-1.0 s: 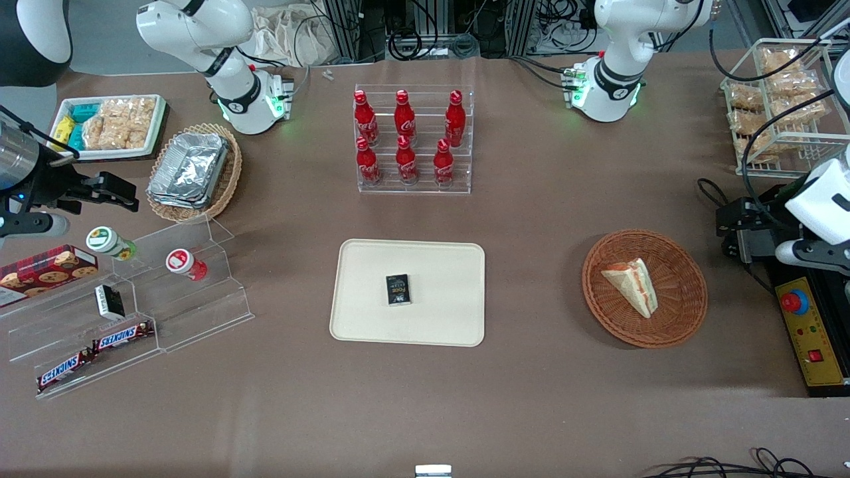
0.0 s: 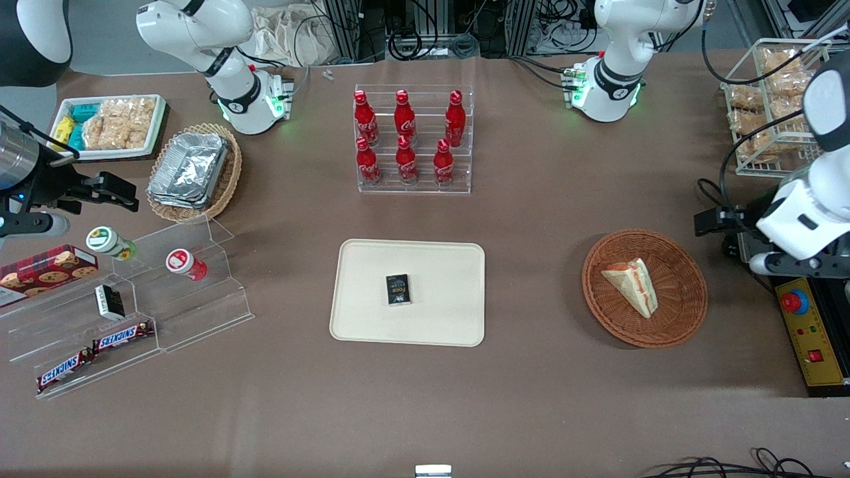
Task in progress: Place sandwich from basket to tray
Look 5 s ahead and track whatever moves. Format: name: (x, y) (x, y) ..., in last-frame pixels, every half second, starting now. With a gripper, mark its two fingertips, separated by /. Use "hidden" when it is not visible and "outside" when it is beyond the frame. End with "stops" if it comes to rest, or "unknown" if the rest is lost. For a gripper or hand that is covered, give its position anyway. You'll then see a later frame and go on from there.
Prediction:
triangular wrapped sandwich: (634, 285) (634, 285) (634, 285) (634, 285) (634, 285) (637, 281) (640, 278) (650, 259) (573, 238) (500, 262) (478, 278)
gripper: (696, 239)/(748, 241) (658, 255)/(702, 247) (641, 265)/(676, 249) (635, 284)/(666, 264) (630, 293)/(657, 272) (627, 289)/(650, 271) (643, 276)/(649, 271) (654, 251)/(659, 248) (577, 227)/(583, 225) (498, 238)/(504, 238) (473, 268)/(479, 268)

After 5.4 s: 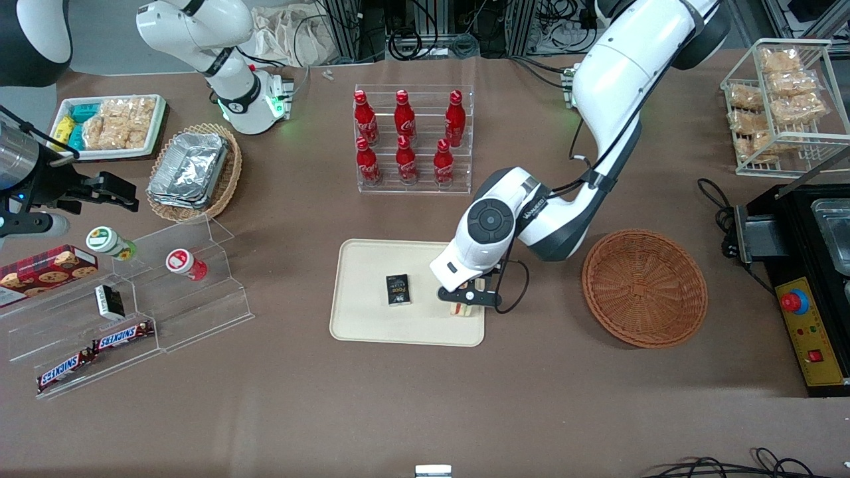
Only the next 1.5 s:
gripper: (462, 277)/(468, 277) (461, 283)/(469, 284) (454, 284)/(488, 287) (507, 264)/(553, 266)

